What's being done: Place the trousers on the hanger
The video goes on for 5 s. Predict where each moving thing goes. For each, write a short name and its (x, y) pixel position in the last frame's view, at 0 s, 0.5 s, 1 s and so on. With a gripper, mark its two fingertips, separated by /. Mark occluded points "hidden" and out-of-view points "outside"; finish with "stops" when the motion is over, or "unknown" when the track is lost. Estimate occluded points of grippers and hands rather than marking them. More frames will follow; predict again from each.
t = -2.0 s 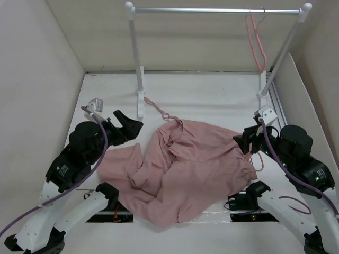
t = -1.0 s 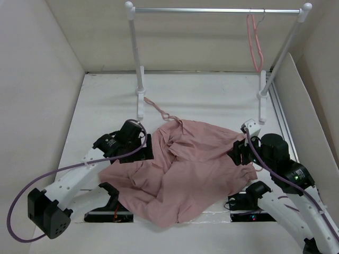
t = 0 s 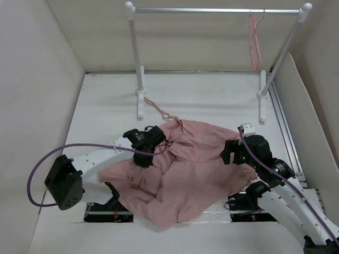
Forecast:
pink trousers: (180, 170) (176, 165) (168, 161) (164, 160) (160, 157) (163, 155) (179, 148) (184, 146) stops
robot's left gripper: (144, 165)/(146, 166) (151, 94)/(153, 94) (98, 101)/(100, 101) (95, 106)/(115, 102) (131, 116)/(133, 116) (154, 126)/(161, 125) (113, 128)/(122, 121) (97, 146)/(105, 131) (102, 134)/(103, 133) (105, 132)/(106, 130) (93, 141)/(103, 127)
robot's right gripper: (221, 154)/(235, 151) (223, 152)/(223, 152) (225, 150)/(225, 150) (220, 144)/(234, 143) (216, 133)/(230, 134) (240, 121)/(240, 121) (244, 117)/(258, 119) (217, 145)/(225, 141) (213, 150)/(222, 146) (212, 154)/(222, 149) (216, 150)/(222, 146)

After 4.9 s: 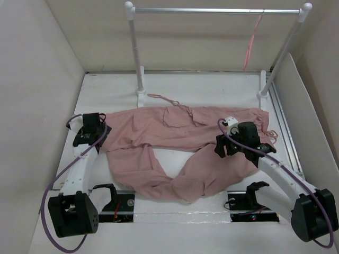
pink trousers: (184, 146) (183, 145) (181, 142) (178, 141) (178, 141) (178, 141) (178, 141) (181, 138) (182, 141) stops
robot's left gripper: (95, 145)/(105, 131) (103, 139)/(109, 131) (94, 119)/(101, 111) (118, 117)/(125, 113) (128, 132)/(138, 126) (105, 85)/(116, 77) (108, 76)/(120, 70) (98, 82)/(112, 75) (96, 92)/(110, 86) (117, 124)/(125, 120) (124, 157)/(131, 149)
robot's right gripper: (214, 150)/(224, 145) (219, 147)/(221, 146) (217, 143)/(226, 138) (222, 143)/(222, 143) (202, 157)/(202, 157) (144, 181)/(147, 169) (132, 184)/(132, 184) (140, 165)/(140, 165) (156, 145)/(156, 145) (164, 125)/(167, 122) (188, 149)/(189, 147)

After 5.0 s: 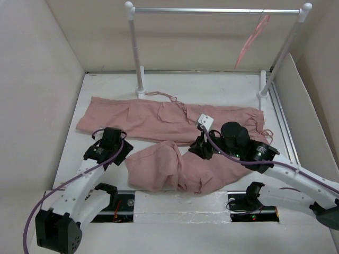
pink trousers: (182, 141) (182, 141) (180, 140) (175, 139) (173, 130) (172, 135) stops
robot's left gripper: (124, 157)/(131, 149) (126, 158)/(129, 154) (120, 133)/(121, 131) (84, 125)/(85, 123) (86, 76)/(87, 74) (67, 138)/(76, 122) (94, 150)/(104, 136) (113, 148)/(115, 144) (103, 142)/(104, 141) (103, 154)/(107, 147) (112, 129)/(118, 124)
robot's right gripper: (188, 149)/(189, 147) (195, 157)/(200, 148) (205, 155)/(214, 146) (215, 149)/(226, 144) (213, 146)/(224, 140) (213, 147)/(223, 141) (210, 151)/(220, 144) (208, 154)/(218, 145) (214, 151)/(224, 145) (228, 141)/(243, 139) (247, 149)/(260, 156)

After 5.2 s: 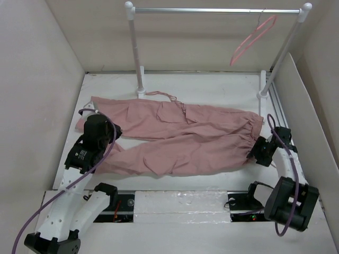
pink trousers: (171, 136) (170, 136) (169, 137) (169, 137) (169, 136) (168, 136) (163, 137) (158, 138) (158, 138) (158, 138) (163, 136)
robot's left gripper: (118, 127)/(119, 126) (114, 131)/(123, 126) (111, 142)/(116, 138) (111, 152)/(116, 148) (107, 144)/(108, 143) (97, 143)/(98, 142) (72, 150)/(76, 147) (77, 131)/(78, 130) (131, 102)/(133, 101) (131, 118)/(132, 117) (138, 119)/(140, 119)
robot's right gripper: (248, 156)/(256, 161) (257, 133)/(272, 141) (223, 138)/(233, 136) (212, 154)/(220, 148) (209, 157)/(218, 150) (210, 157)/(220, 150) (214, 156)/(225, 149) (223, 148)/(224, 148) (239, 123)/(253, 126) (243, 121)/(256, 126) (256, 117)/(256, 117)

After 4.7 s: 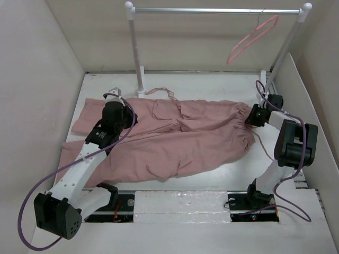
pink trousers: (158, 138) (167, 135) (167, 135) (167, 135) (167, 135) (167, 135) (167, 135) (166, 133) (166, 129) stops
robot's left gripper: (135, 115)/(136, 115) (138, 122)/(141, 121) (124, 132)/(139, 125) (108, 150)/(114, 140) (98, 165)/(101, 152) (78, 175)/(82, 161) (83, 181)/(86, 170) (83, 171)/(83, 170) (78, 151)/(80, 147) (71, 154)/(75, 143) (85, 170)/(88, 160)
robot's right gripper: (246, 122)/(248, 123) (262, 107)/(273, 112) (260, 130)/(272, 137) (250, 140)/(259, 146) (251, 143)/(251, 143) (250, 138)/(250, 138) (253, 134)/(253, 134) (255, 131)/(255, 131) stops

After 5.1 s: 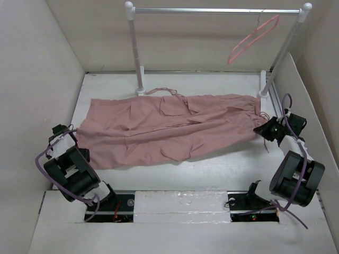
pink trousers: (165, 129) (166, 128) (167, 121) (168, 116) (171, 110) (172, 110) (172, 110) (173, 111) (180, 119) (185, 122) (183, 126)
robot's left gripper: (86, 170)/(88, 162) (82, 162)/(82, 160) (68, 129)/(69, 128) (77, 103)/(78, 101) (85, 91)/(86, 89) (83, 102)/(91, 90) (100, 136)/(108, 124) (98, 137)/(105, 125) (91, 142)/(98, 129) (102, 136)/(106, 128) (91, 127)/(92, 126)
robot's right gripper: (255, 129)/(255, 129) (256, 133)/(256, 133) (264, 123)/(264, 123) (261, 98)/(261, 98) (253, 88)/(253, 88) (244, 91)/(253, 96) (242, 112)/(251, 120) (244, 115)/(244, 115) (258, 133)/(258, 133) (263, 138)/(263, 138) (261, 144)/(261, 144)

